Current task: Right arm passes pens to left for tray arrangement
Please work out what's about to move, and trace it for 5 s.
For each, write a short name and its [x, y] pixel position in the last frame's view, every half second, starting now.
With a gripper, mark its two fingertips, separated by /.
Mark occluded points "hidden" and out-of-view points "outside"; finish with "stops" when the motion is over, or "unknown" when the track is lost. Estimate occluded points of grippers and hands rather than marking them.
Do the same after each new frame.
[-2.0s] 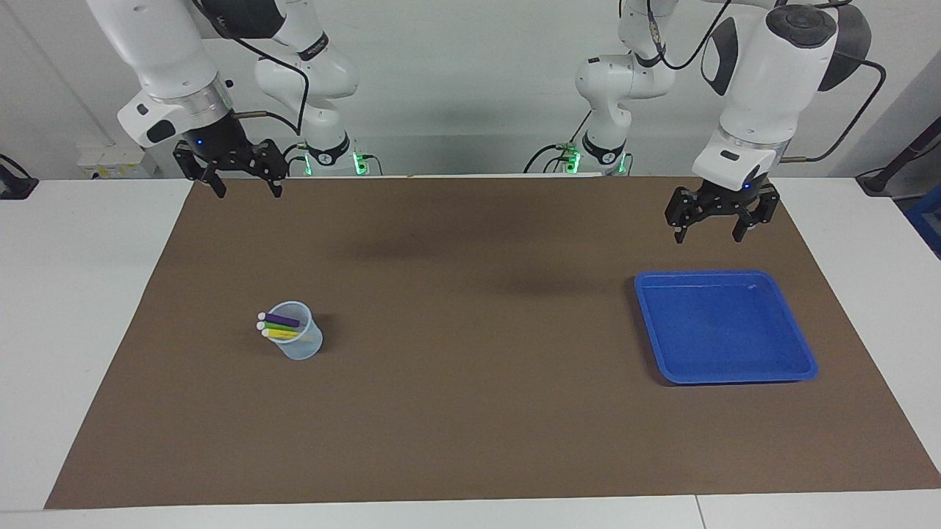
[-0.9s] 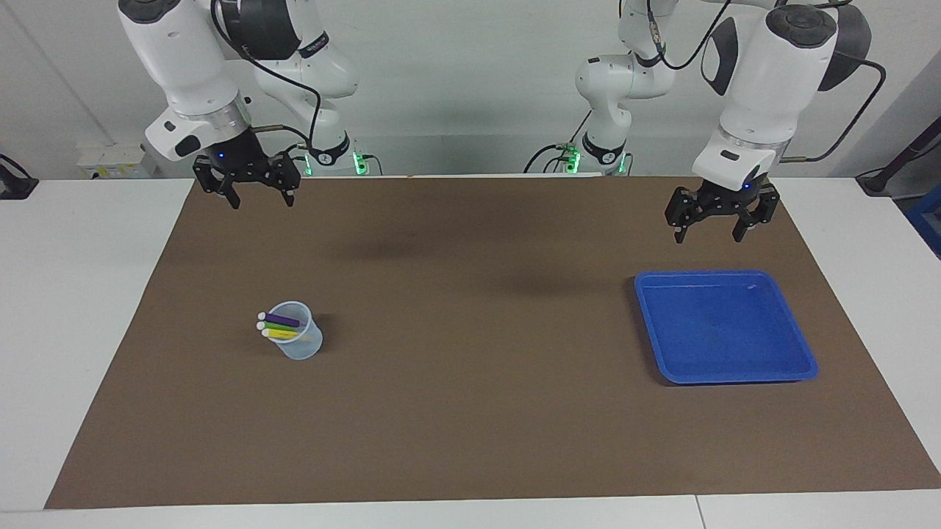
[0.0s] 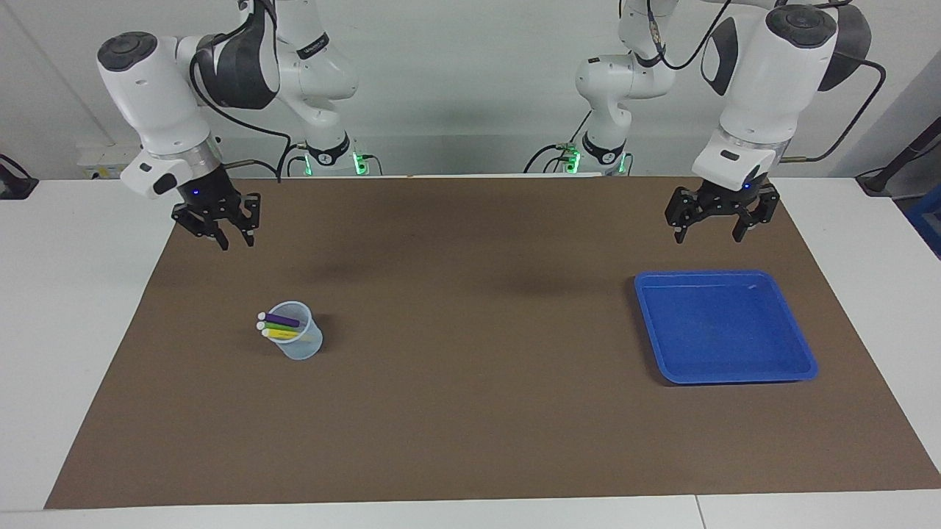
robot's right gripper: [227, 247]/[252, 243] [228, 277]/[256, 266] [238, 297]/[261, 284] [246, 314]/[267, 301] [257, 317]/[275, 307] [261, 319]/[276, 310] [256, 321]/[275, 310] [252, 324]/[271, 314] [257, 331]/[275, 321] [263, 328]/[273, 322] [263, 325]/[273, 320]

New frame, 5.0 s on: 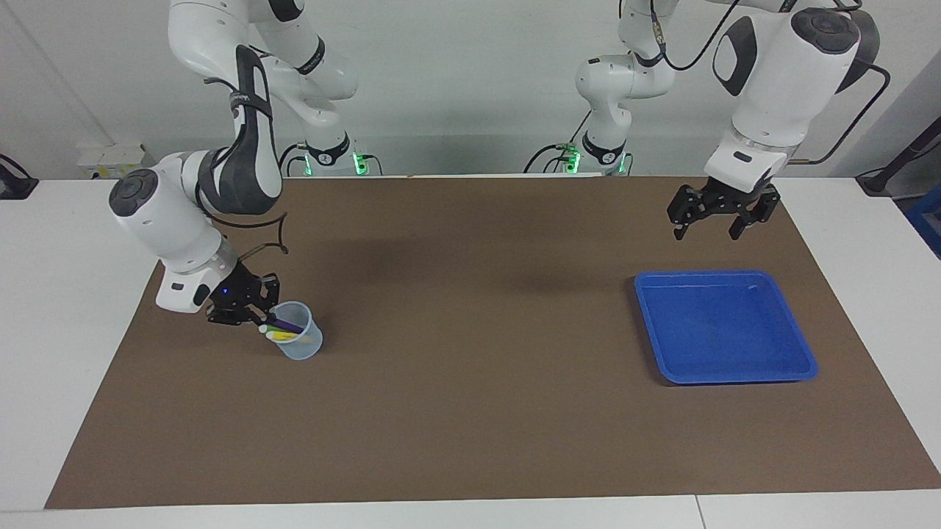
purple pen: [287, 325] [287, 323] [286, 319] [284, 307] [277, 286] [289, 278] [340, 270] [401, 263] [442, 255] [493, 248] [519, 244]
robot's left gripper: [682, 236]/[733, 235] [682, 236]/[733, 235] [682, 236]/[733, 235] [682, 236]/[733, 235] [673, 234]/[722, 236] [666, 230]/[710, 234] [645, 229]/[675, 231] [620, 235]/[634, 227] [602, 252]/[598, 232] [574, 261]/[562, 236] [540, 254]/[529, 229]
robot's right gripper: [263, 325]/[273, 320] [267, 322]/[276, 317] [265, 316]/[274, 312] [268, 304]/[277, 299] [253, 278]/[263, 273] [272, 263]/[283, 260] [315, 255]/[324, 253] [375, 246]/[382, 247] [412, 239]/[417, 240] [463, 229]/[467, 232] [490, 225]/[495, 228]

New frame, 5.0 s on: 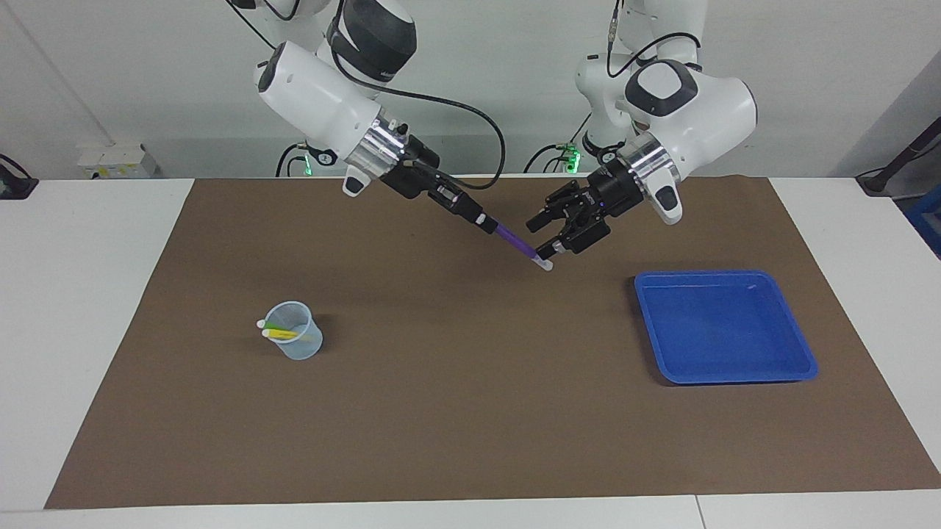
purple pen: [519, 244] [521, 244] [529, 242] [531, 244] [530, 245] [538, 243] [583, 249] [657, 265] [706, 287] [731, 310] [748, 323]
robot's left gripper: [544, 255]/[532, 230] [532, 249]/[525, 233] [533, 260]/[523, 243] [548, 266]/[540, 251] [540, 261]/[538, 256] [546, 254]/[544, 250] [574, 261]/[577, 259] [646, 274]/[654, 274] [704, 296]/[712, 297] [733, 324]/[741, 324] [748, 337]/[756, 337]
robot's right gripper: [489, 225]/[494, 228] [491, 228]/[495, 230] [505, 223]/[509, 225] [504, 225]/[508, 228] [504, 226]/[508, 229] [501, 225]/[510, 230] [454, 228]/[476, 244] [345, 249]/[384, 249] [264, 280]/[308, 265] [248, 306]/[278, 284] [242, 323]/[266, 302]

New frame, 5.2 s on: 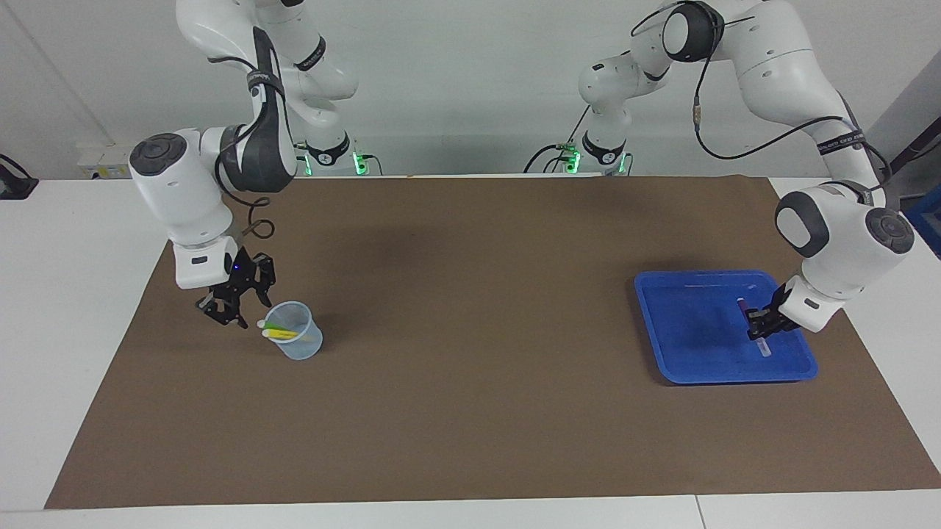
green pen: [281, 329] [281, 329] [281, 329] [281, 329] [279, 329] [273, 321] [262, 296] [258, 274] [275, 270] [308, 267] [352, 260]
robot's left gripper: [755, 338]/[762, 337] [756, 339]/[763, 338] [751, 334]/[758, 333] [753, 335]/[760, 334] [751, 333]/[770, 331] [744, 331]/[778, 329] [740, 331]/[779, 329] [740, 327]/[780, 327] [732, 321]/[771, 323] [706, 308]/[747, 314] [698, 303]/[738, 308]
robot's right gripper: [244, 326]/[266, 307] [249, 332]/[267, 316] [255, 332]/[270, 319] [260, 331]/[269, 323] [260, 329]/[267, 322] [252, 314]/[260, 308] [241, 285]/[249, 279] [240, 268]/[250, 263] [259, 265]/[268, 260] [282, 260]/[292, 256] [329, 248]/[338, 247]

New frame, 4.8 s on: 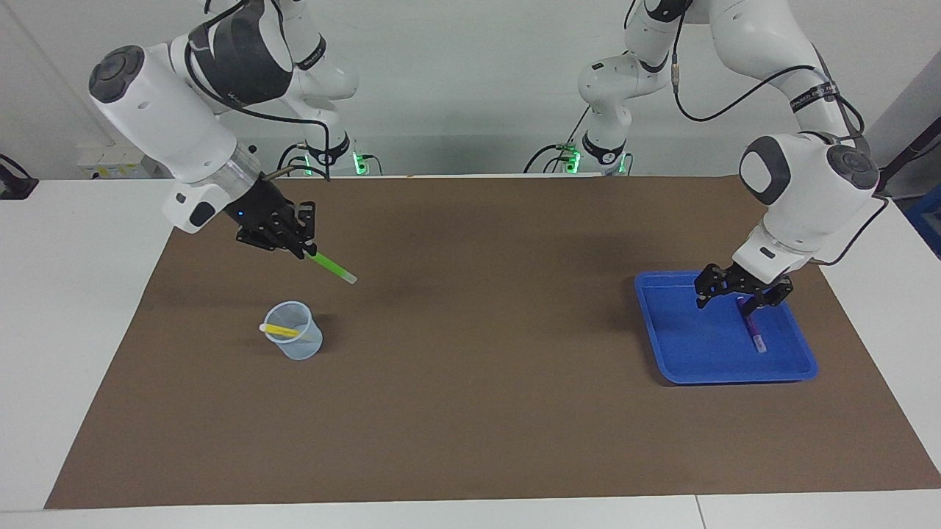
green pen: [328, 264] [387, 258] [442, 260] [494, 265] [528, 264] [546, 259] [547, 259] [547, 259] [547, 259] [549, 258] [559, 256]
robot's left gripper: [703, 306]/[746, 312] [680, 290]/[709, 289] [649, 278]/[660, 263] [623, 274]/[624, 249] [607, 276]/[601, 246] [589, 278]/[584, 249] [564, 283]/[561, 257] [560, 281]/[557, 259] [554, 273]/[553, 266] stops
robot's right gripper: [306, 254]/[315, 252] [368, 243]/[376, 243] [419, 242]/[427, 243] [470, 244]/[476, 246] [502, 242]/[508, 245] [520, 238]/[526, 240] [524, 237]/[530, 239] [524, 238]/[530, 240] [524, 238]/[530, 240] [522, 238]/[531, 241] [505, 232]/[535, 242]

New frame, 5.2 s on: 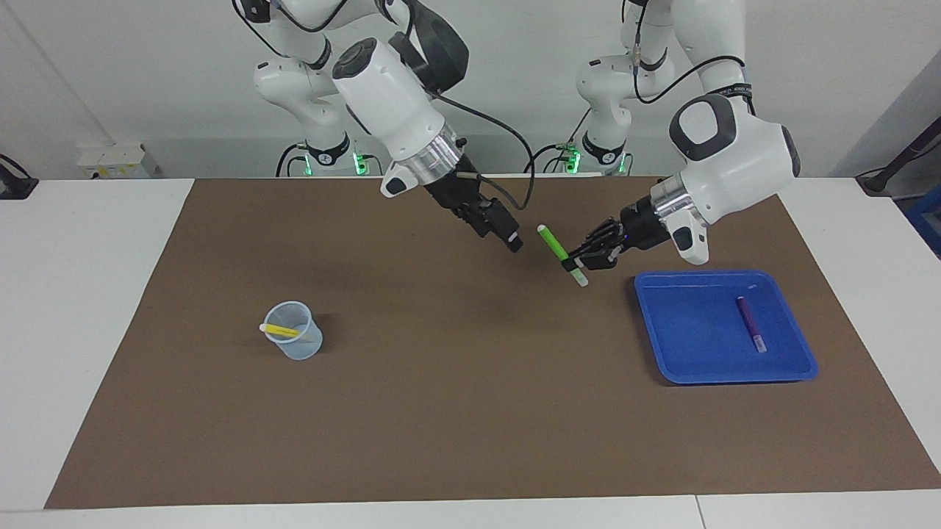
green pen: [563, 256] [584, 257] [632, 273] [680, 293] [706, 311] [717, 321] stops
robot's left gripper: [567, 268]/[568, 263] [586, 268]/[589, 265] [625, 277]/[632, 276] [680, 297]/[688, 298] [709, 320]/[717, 320] [716, 330]/[723, 330] stops
robot's right gripper: [489, 234]/[519, 247] [392, 232]/[432, 236] [316, 250]/[362, 240] [272, 280]/[308, 263] [258, 303]/[285, 285] [255, 320]/[277, 304] [251, 333]/[273, 317] [256, 335]/[275, 321] [262, 332]/[276, 322] stops

